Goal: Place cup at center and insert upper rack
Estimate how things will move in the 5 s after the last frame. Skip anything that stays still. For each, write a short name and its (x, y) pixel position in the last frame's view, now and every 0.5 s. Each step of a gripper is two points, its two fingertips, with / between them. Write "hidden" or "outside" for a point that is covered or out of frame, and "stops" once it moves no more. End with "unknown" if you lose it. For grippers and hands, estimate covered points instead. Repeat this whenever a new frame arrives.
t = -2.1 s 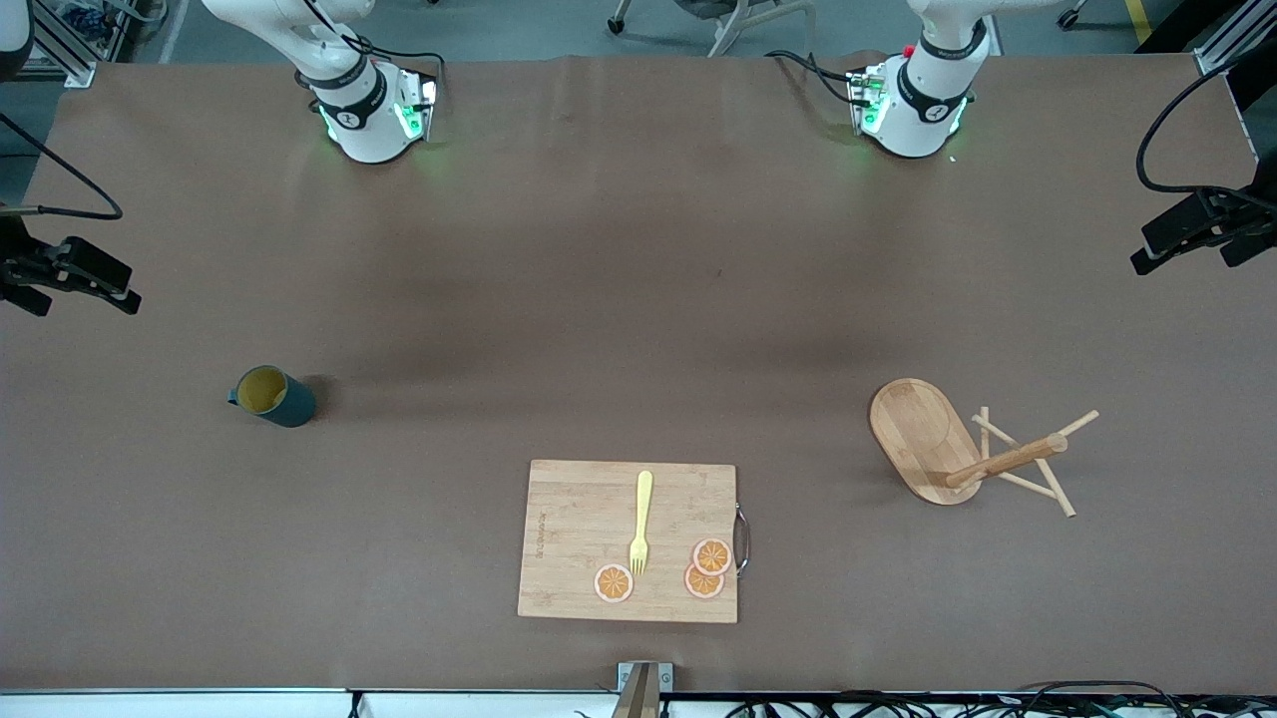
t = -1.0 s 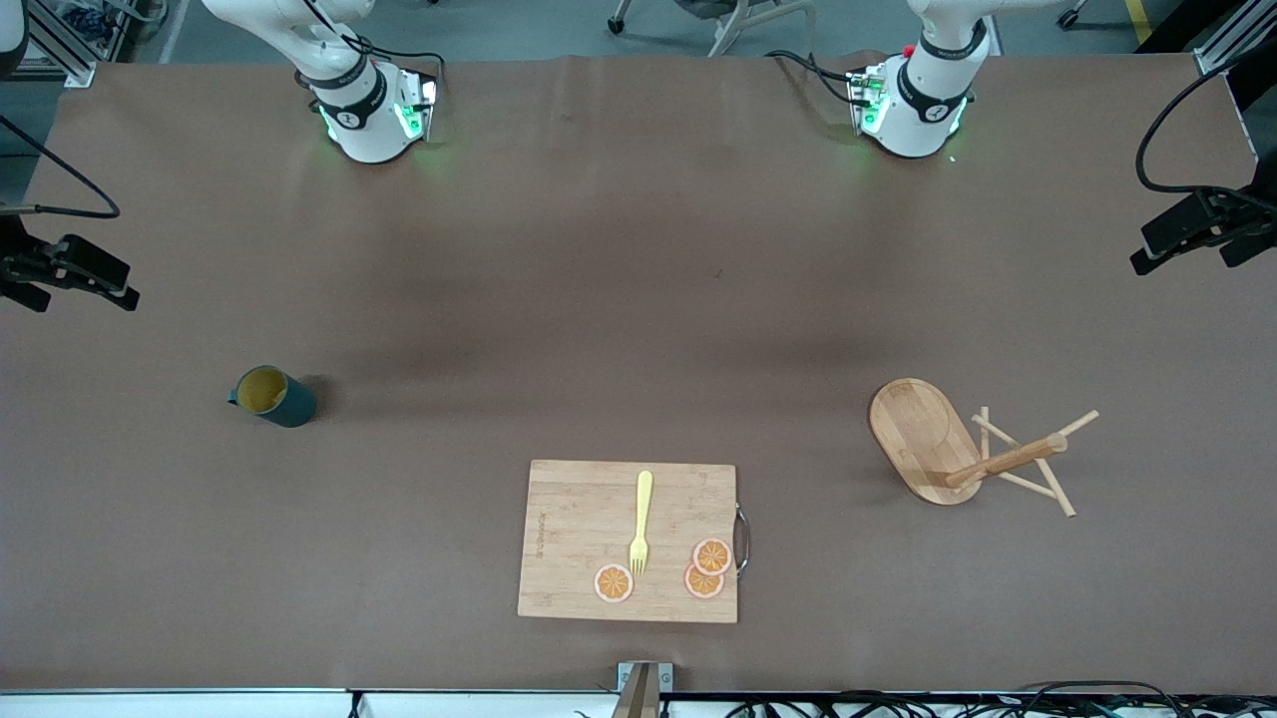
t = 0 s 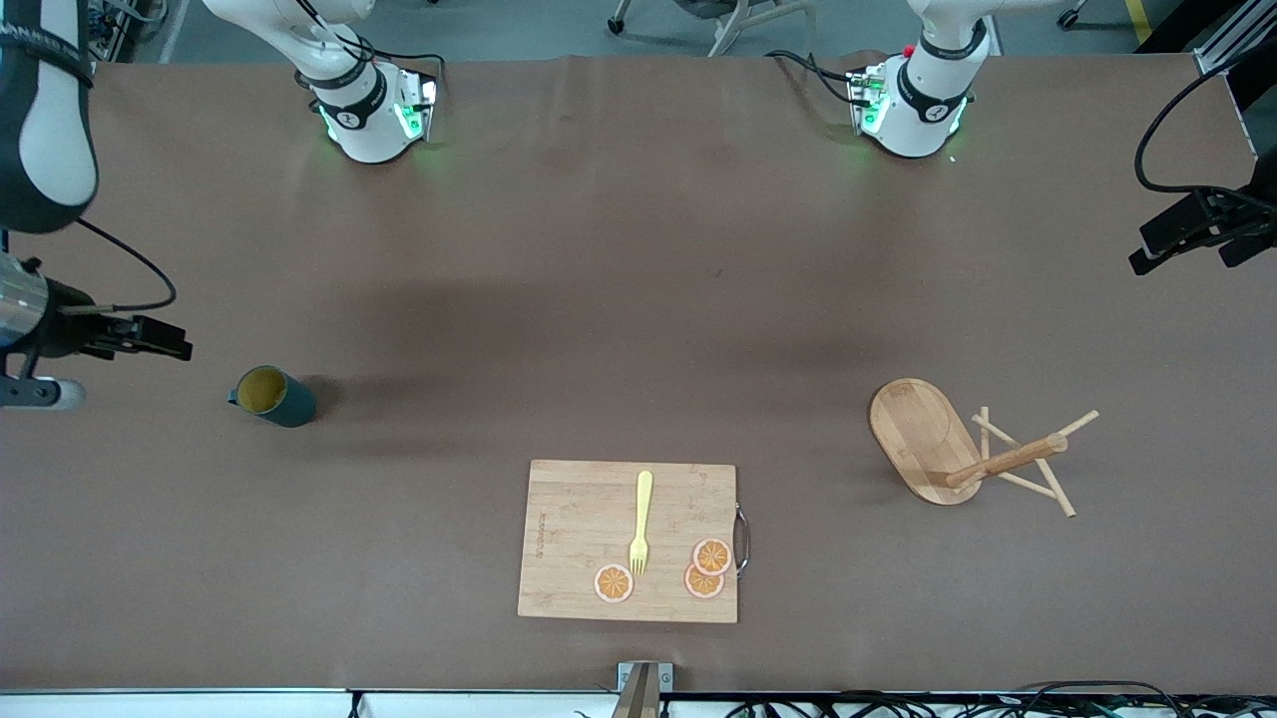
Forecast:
robot's right gripper: (114, 351)/(185, 351) (177, 372)/(240, 371) (212, 380)/(271, 379) (242, 380)/(298, 378) (246, 379)/(301, 377) (252, 378)/(307, 377) (279, 387)/(328, 384) (285, 387)/(322, 385) (291, 385)/(304, 385) (302, 386)/(305, 386) (417, 384)/(420, 384)

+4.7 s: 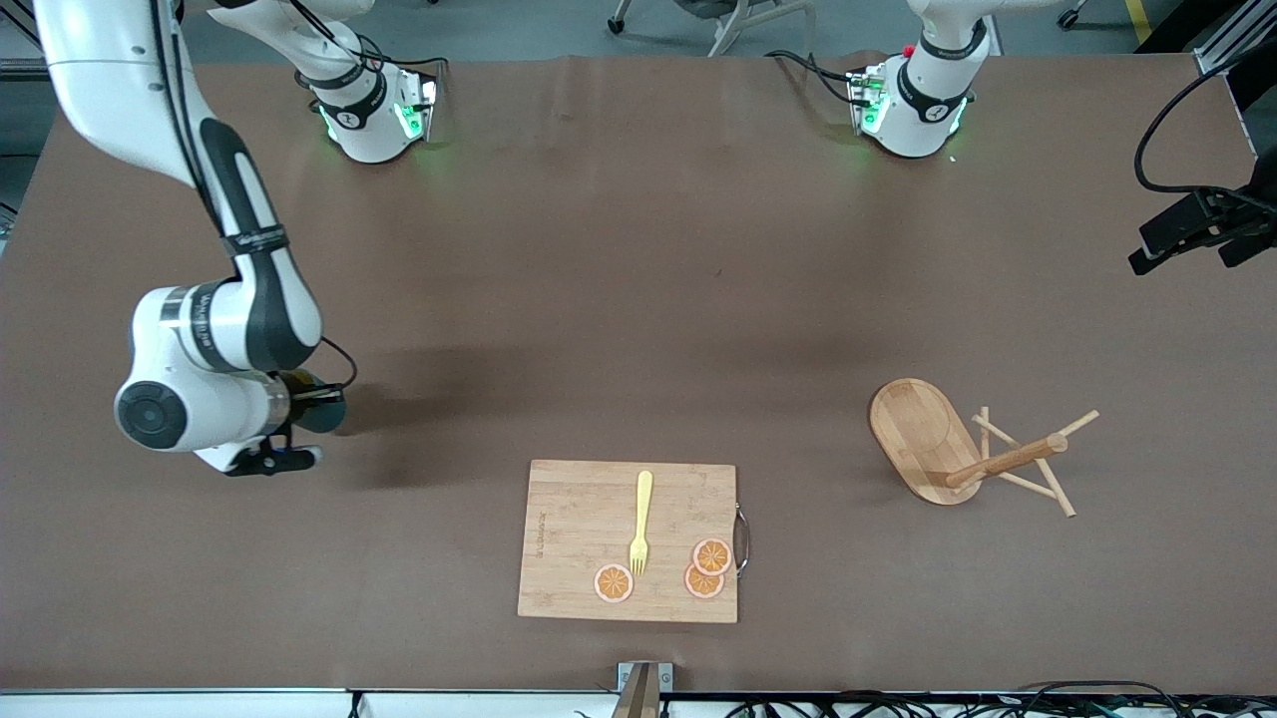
dark teal mug: (305, 401) hidden hidden (672, 331) stops
robot's left gripper: (1138, 267)/(1221, 259) (1138, 267)/(1222, 259) (1138, 267)/(1222, 259) (1138, 267)/(1222, 259) (1139, 267)/(1222, 259) (1138, 267)/(1221, 260) (1110, 271)/(1194, 267) (1055, 277)/(1142, 276) (953, 256)/(1039, 260) (854, 248)/(933, 250) (711, 240)/(783, 239)
robot's right gripper: (322, 392)/(325, 391) (491, 360)/(494, 359) (621, 320)/(623, 319) (677, 314)/(680, 313) (697, 317)/(700, 316) (699, 316)/(702, 316) (691, 318)/(710, 316) (677, 322)/(730, 317) (620, 325)/(682, 322) (371, 382)/(441, 391) (216, 396)/(281, 418)

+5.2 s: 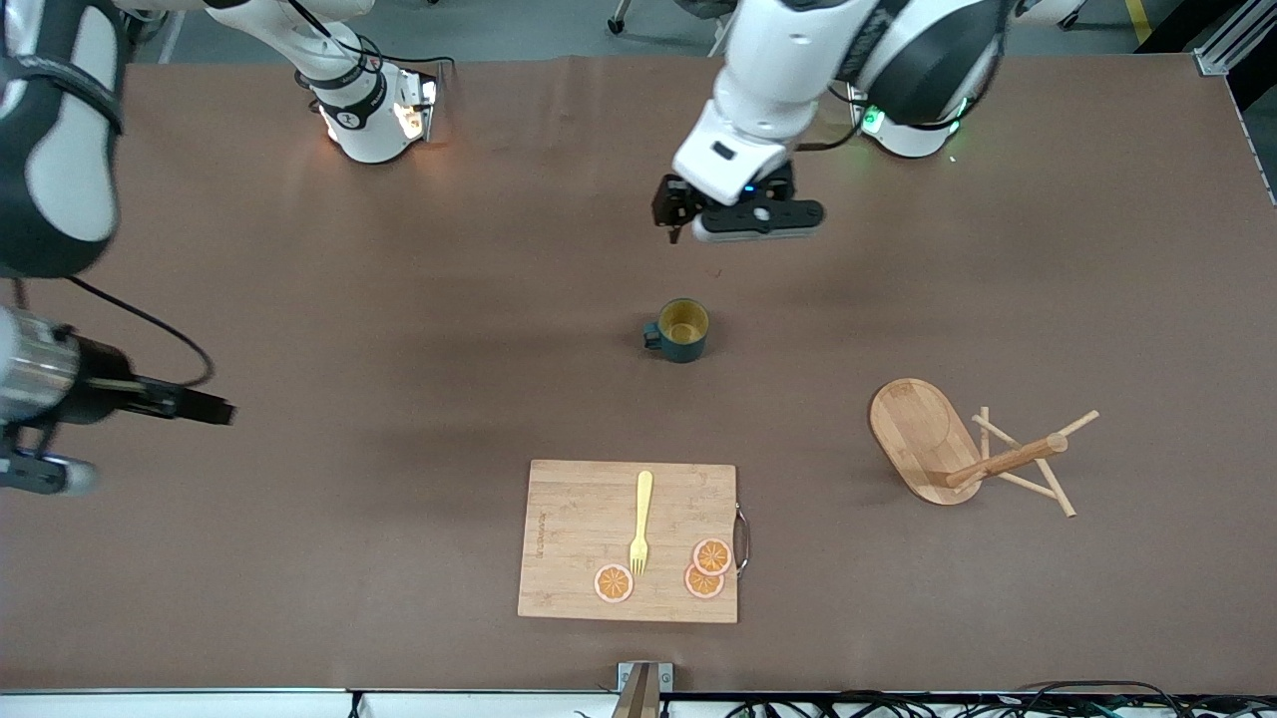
robot's left gripper: (672, 237)/(740, 232) (615, 245)/(676, 232) (602, 268)/(655, 252) (591, 281)/(641, 266) (591, 284)/(640, 273) (594, 294)/(642, 284) (598, 305)/(646, 295) (604, 314)/(652, 304) (602, 329)/(650, 319) (606, 341)/(655, 331) (604, 353)/(653, 342)
robot's right gripper: (150, 399)/(221, 413) (21, 360)/(103, 362) (53, 335)/(136, 334) (69, 307)/(151, 305) (10, 297)/(91, 303) (27, 276)/(105, 282) (105, 311)/(184, 311) (35, 279)/(121, 282) (11, 278)/(95, 285) (42, 300)/(127, 303) (43, 304)/(128, 307)

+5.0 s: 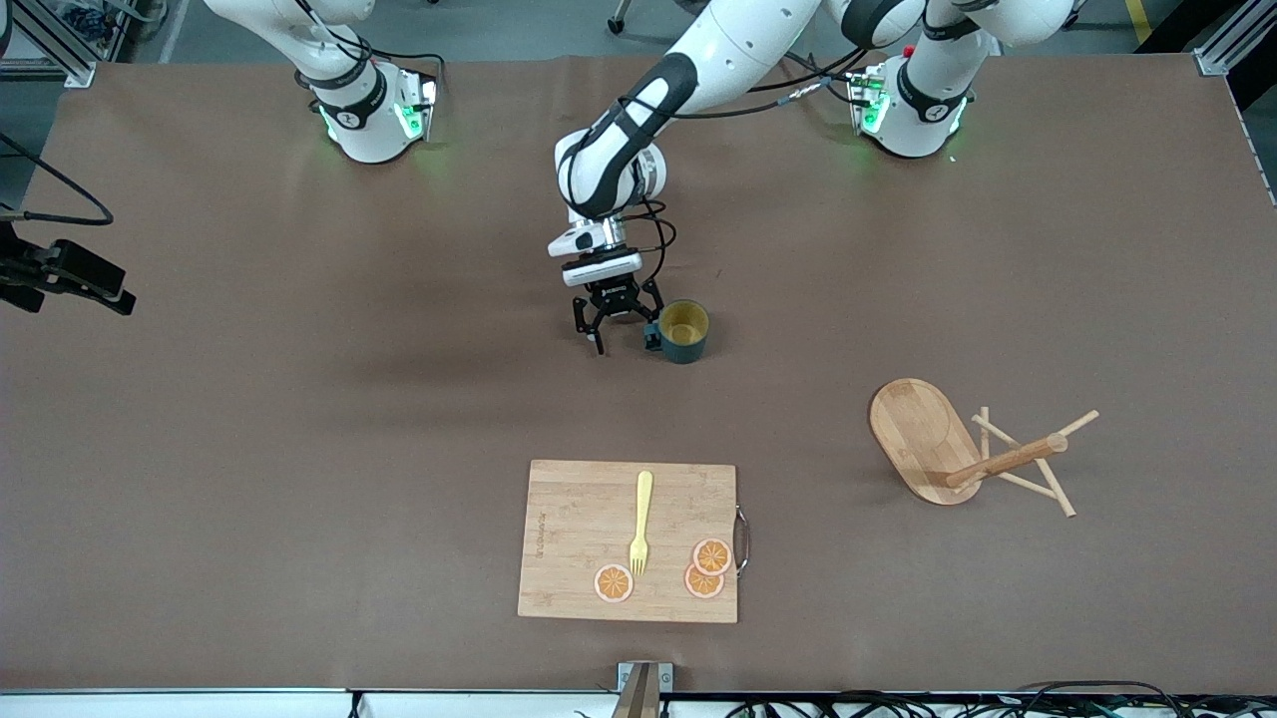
dark teal mug: (680, 331) (676, 333) (666, 337) (656, 339) (644, 331) (648, 305) (703, 323) (757, 341) (814, 362) (856, 350) (904, 340)
robot's left gripper: (604, 352)/(653, 341) (609, 356)/(649, 347) (618, 358)/(640, 353) (624, 357)/(628, 356) (607, 352)/(610, 351) (598, 325)/(601, 324) (650, 332)/(653, 329) (732, 384)/(733, 380) (794, 413)/(795, 408) (834, 397)/(834, 393) (883, 380)/(883, 376)
robot's right gripper: (43, 304)/(128, 306) (69, 304)/(151, 306) (53, 300)/(138, 301) (36, 312)/(122, 315) (34, 311)/(120, 314) (30, 305)/(116, 308) (27, 302)/(112, 306) (41, 302)/(126, 304) outside/(88, 300) outside/(66, 292) (3, 309)/(88, 299)

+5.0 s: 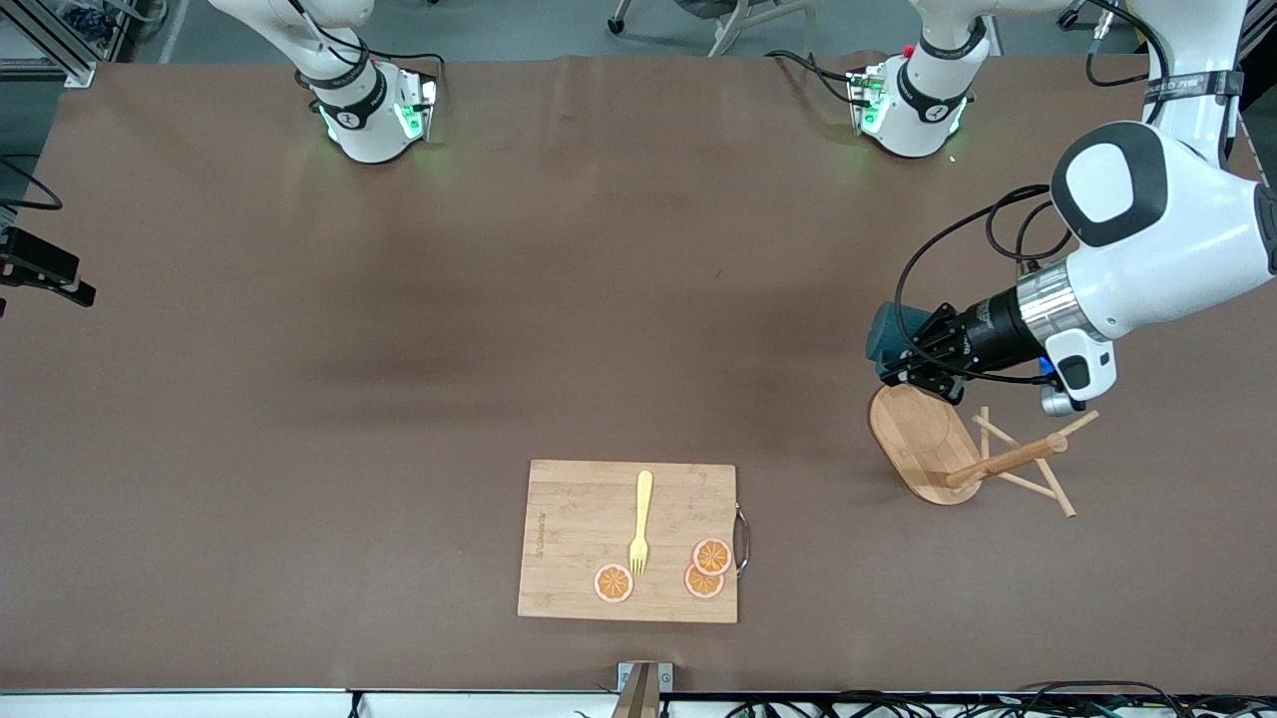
dark teal mug: (908, 339) (924, 352) (932, 382) (933, 397) (942, 408) (956, 415) (971, 420) (973, 427) stops
robot's left gripper: (885, 381)/(886, 377) (902, 390)/(902, 386) (918, 422)/(918, 418) (919, 437)/(919, 433) (924, 448)/(924, 444) (946, 453)/(945, 450) (963, 457)/(962, 454) (976, 464)/(973, 451) (1006, 486)/(995, 435) (1034, 471)/(1035, 421) (1048, 384)/(1086, 344)
robot's right gripper: (4, 309)/(89, 299) (9, 318)/(95, 306) (13, 320)/(102, 307) (27, 293)/(113, 291) (50, 277)/(134, 276) (57, 271)/(141, 270) (53, 243)/(139, 242) (60, 241)/(145, 240) (49, 239)/(136, 238) (49, 227)/(137, 225) (64, 233)/(150, 231)

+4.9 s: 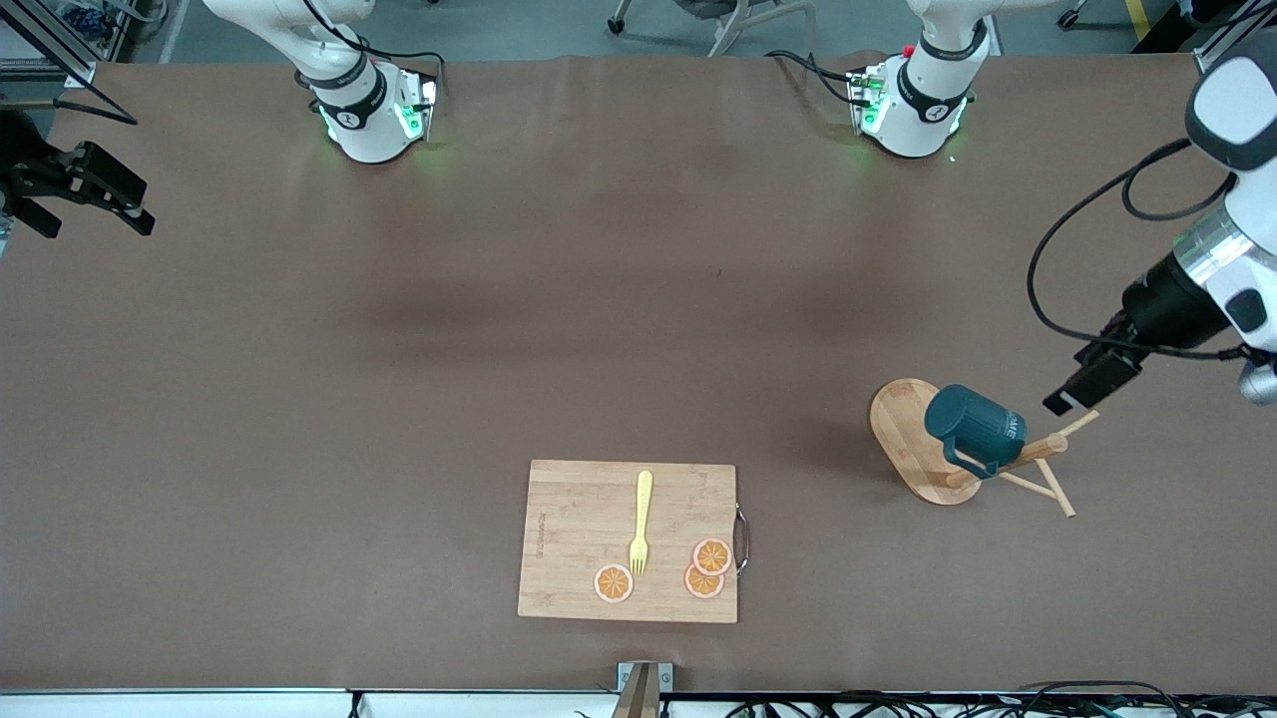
robot's left gripper: (1053, 406)/(1081, 363) (1080, 320)/(1155, 310) (1124, 283)/(1216, 288) (1155, 253)/(1253, 258) (1137, 271)/(1230, 278) (1131, 270)/(1224, 276) (1123, 270)/(1213, 276) (1112, 271)/(1202, 274) (1116, 273)/(1205, 272) (1134, 274)/(1223, 271) (1129, 274)/(1217, 271)
robot's right gripper: (61, 231)/(148, 229) (71, 237)/(156, 234) (71, 237)/(156, 234) (67, 237)/(154, 235) (52, 249)/(144, 247) (53, 251)/(144, 249) (66, 256)/(154, 255) (66, 255)/(152, 255) (65, 250)/(151, 251) (62, 243)/(148, 243) (58, 241)/(144, 242)

